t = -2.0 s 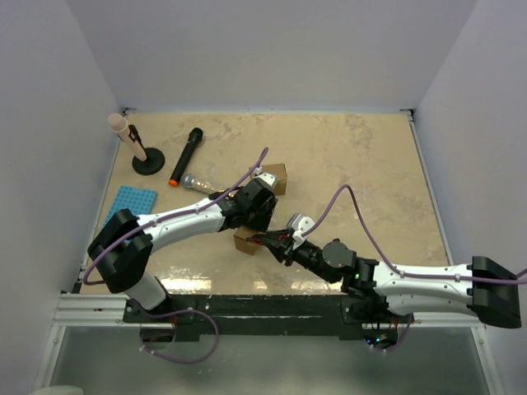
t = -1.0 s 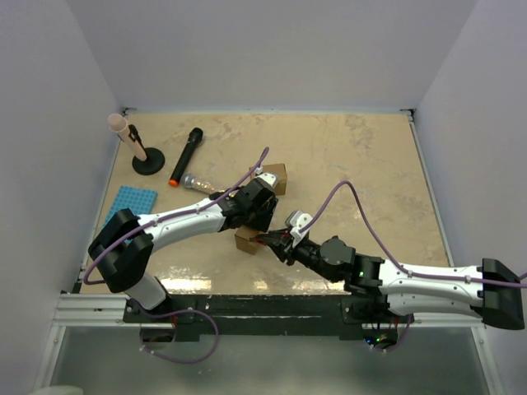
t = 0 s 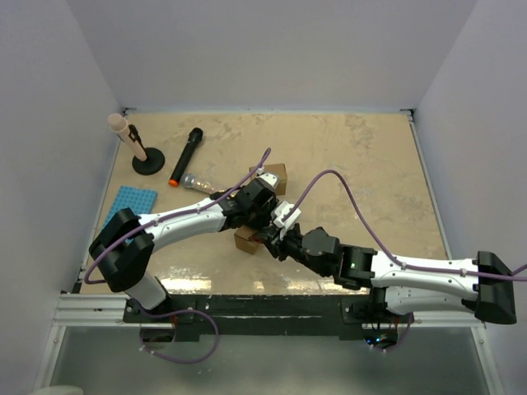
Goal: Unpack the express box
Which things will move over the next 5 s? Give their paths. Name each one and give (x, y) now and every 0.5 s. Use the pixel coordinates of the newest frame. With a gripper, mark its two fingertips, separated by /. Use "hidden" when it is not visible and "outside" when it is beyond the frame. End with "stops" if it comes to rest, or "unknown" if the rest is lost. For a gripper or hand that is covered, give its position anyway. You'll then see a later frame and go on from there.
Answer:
robot's right gripper: (259, 233)/(264, 228) (262, 235)/(267, 230) (264, 236)/(269, 231) (262, 236)/(266, 231) (260, 236)/(265, 230) (256, 235)/(261, 230) (255, 235)/(260, 229) (253, 234)/(258, 229) (255, 238)/(260, 232) (257, 239)/(262, 234) (264, 247)/(269, 241)

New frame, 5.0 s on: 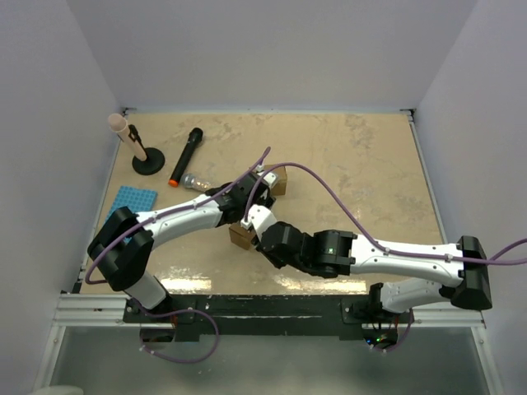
red and black box cutter: hidden hidden (272, 228) (278, 214) (283, 207) (286, 212) (289, 216) (287, 225) stops
robot's left gripper: (244, 211)/(260, 220) (243, 211)/(259, 219) (240, 211)/(262, 223) (231, 208)/(256, 220) (230, 214)/(252, 229) (233, 217)/(249, 235) (244, 213)/(254, 234) (251, 218)/(256, 241) stops
robot's right gripper: (265, 248)/(270, 243) (269, 234)/(274, 228) (269, 230)/(274, 225) (293, 204)/(299, 202) (282, 210)/(289, 209) (285, 216)/(292, 215) (289, 214)/(296, 214) (287, 226)/(294, 226) (287, 223)/(293, 223) (280, 225)/(287, 224) (282, 223)/(289, 223)

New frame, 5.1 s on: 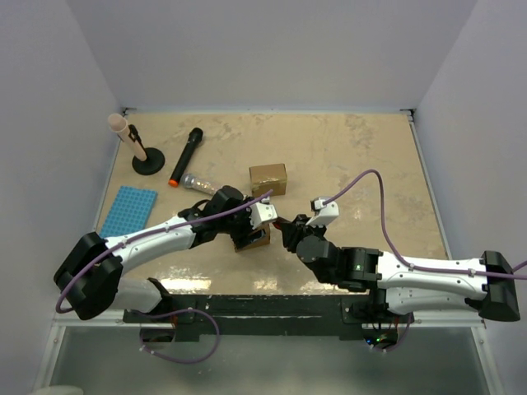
small taped cardboard box: (251, 233) (251, 233) (253, 232) (254, 232) (255, 231) (256, 230) (256, 229) (256, 227) (255, 224) (251, 220) (248, 219)
red and black box cutter: (285, 226) (285, 226) (285, 227) (285, 227) (285, 226) (285, 226) (285, 227) (284, 232) (280, 239) (280, 235) (278, 223)
robot's left gripper: (251, 220)/(257, 240) (251, 220)/(257, 240) (252, 220)/(258, 239) (253, 219)/(260, 236) (255, 217)/(262, 235) (256, 216)/(263, 233) (255, 216)/(263, 233) (256, 213)/(263, 230) (255, 211)/(263, 228) (252, 208)/(261, 224) (238, 195)/(253, 217)
robot's right gripper: (283, 223)/(289, 223) (283, 224)/(289, 224) (282, 226)/(289, 226) (284, 227)/(290, 226) (283, 227)/(290, 226) (282, 230)/(289, 229) (283, 234)/(290, 233) (286, 245)/(292, 243) (281, 250)/(287, 247) (281, 247)/(288, 245) (284, 235)/(291, 233)

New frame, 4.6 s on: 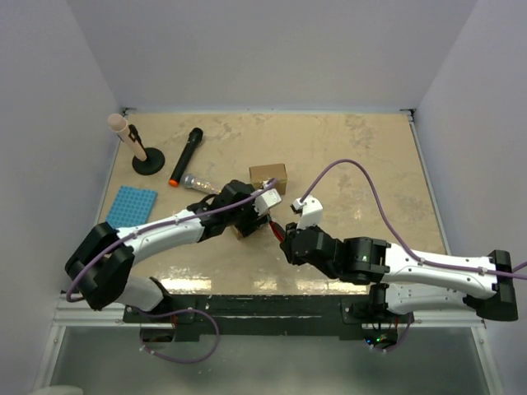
red and black box cutter: (280, 234) (278, 220) (274, 210) (265, 219) (269, 220) (269, 219) (271, 211) (288, 208) (297, 205) (297, 208) (294, 213)
robot's left gripper: (247, 205)/(257, 224) (237, 194)/(252, 216) (242, 177)/(257, 205) (260, 202)/(261, 219) (261, 216)/(260, 222) (261, 216)/(260, 222) (261, 207)/(261, 224) (245, 180)/(258, 208) (249, 192)/(261, 218) (255, 191)/(263, 215) (261, 203)/(263, 222)
robot's right gripper: (282, 244)/(288, 241) (285, 231)/(292, 229) (274, 220)/(281, 216) (269, 227)/(274, 222) (269, 223)/(274, 217) (266, 220)/(271, 215) (265, 213)/(270, 208) (288, 206)/(295, 204) (295, 203)/(301, 202) (297, 203)/(304, 202) (293, 210)/(299, 209)

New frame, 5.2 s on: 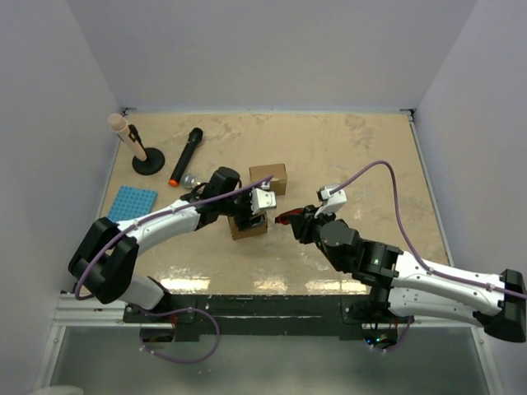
red and black box cutter: (292, 216) (290, 208) (283, 211) (283, 210) (283, 208) (282, 209) (281, 210) (279, 215) (280, 217) stops
robot's right gripper: (290, 214)/(296, 213) (289, 207)/(295, 206) (282, 209)/(288, 208) (281, 208)/(287, 207) (282, 206)/(288, 205) (280, 207)/(287, 206) (279, 209)/(285, 208) (278, 216)/(284, 215) (278, 220)/(284, 218) (279, 223)/(285, 221) (280, 228)/(286, 226)

